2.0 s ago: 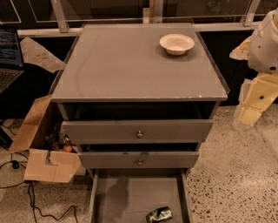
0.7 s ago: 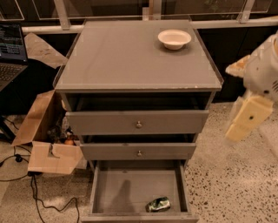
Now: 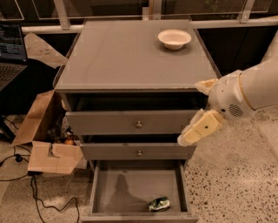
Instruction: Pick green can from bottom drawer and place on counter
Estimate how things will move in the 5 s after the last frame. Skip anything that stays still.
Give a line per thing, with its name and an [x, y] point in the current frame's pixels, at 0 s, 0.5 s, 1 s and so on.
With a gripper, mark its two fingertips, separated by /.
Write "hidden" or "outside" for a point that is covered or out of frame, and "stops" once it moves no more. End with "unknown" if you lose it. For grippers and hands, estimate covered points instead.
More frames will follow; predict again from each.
robot gripper: [181, 142]/[195, 85] [168, 145]/[181, 91] [161, 164]/[174, 111] [165, 192]/[172, 141] [174, 209]/[179, 162] [174, 210]/[175, 164] [173, 211]/[171, 165] [172, 210]/[169, 167] [169, 206]/[170, 167] stops

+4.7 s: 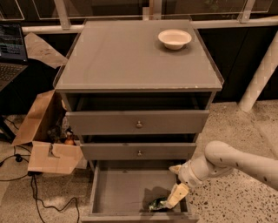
robot gripper: [168, 206]/[170, 168] [172, 206]/[172, 169] [173, 207]/[175, 172] [172, 207]/[177, 174] [171, 208]/[177, 175] [169, 209]/[178, 176] [166, 208]/[176, 176] [164, 206]/[174, 174] [163, 204]/[173, 172] [162, 202]/[171, 171] [163, 202]/[170, 169]

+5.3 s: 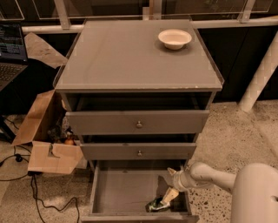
robot gripper: [163, 203]/[168, 169] [163, 203]/[163, 169] [162, 204]/[161, 169] [161, 203]/[158, 168] [160, 205]/[156, 170] [161, 209]/[157, 175] [164, 212]/[160, 178] [165, 212]/[162, 179] [163, 210]/[160, 176] [162, 211]/[160, 180] [162, 213]/[159, 182]

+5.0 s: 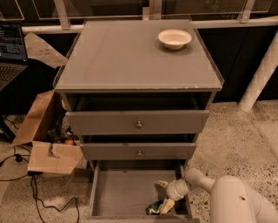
green can: [158, 208] [156, 203] [156, 201] [156, 201] [156, 203] [157, 201] [161, 197] [166, 192] [172, 186] [176, 179] [174, 178]
robot gripper: [162, 213]/[159, 182] [158, 209]/[156, 189] [157, 206]/[155, 192] [157, 206]/[155, 193] [157, 207]/[155, 194] [158, 207]/[156, 193] [162, 203]/[160, 188] [167, 199]/[165, 183] [174, 193]/[172, 176] [178, 187]/[175, 169] [177, 186]/[173, 167]

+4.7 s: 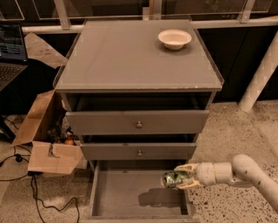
green can: [175, 179] [173, 177] [171, 172] [168, 165] [166, 158] [166, 152] [166, 146] [164, 136] [159, 115] [156, 99] [154, 83]
robot gripper: [178, 187]/[175, 169] [176, 186]/[172, 166] [175, 181]/[170, 160] [173, 174]/[167, 152] [171, 167]/[164, 144] [171, 162]/[163, 137] [172, 156]/[163, 131] [171, 146]/[161, 120] [167, 126]/[155, 100] [163, 110]/[153, 83] [159, 94]/[151, 67]

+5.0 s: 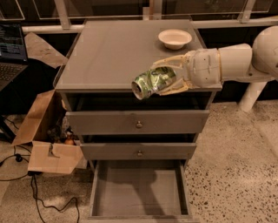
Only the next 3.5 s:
green can: [154, 83] [150, 78] [147, 72] [139, 65] [138, 61] [140, 61] stops
robot gripper: [159, 94]/[151, 67] [155, 89]/[148, 62] [152, 84]/[145, 57] [144, 76]/[137, 52] [143, 71]/[135, 48] [146, 70]/[138, 48] stops

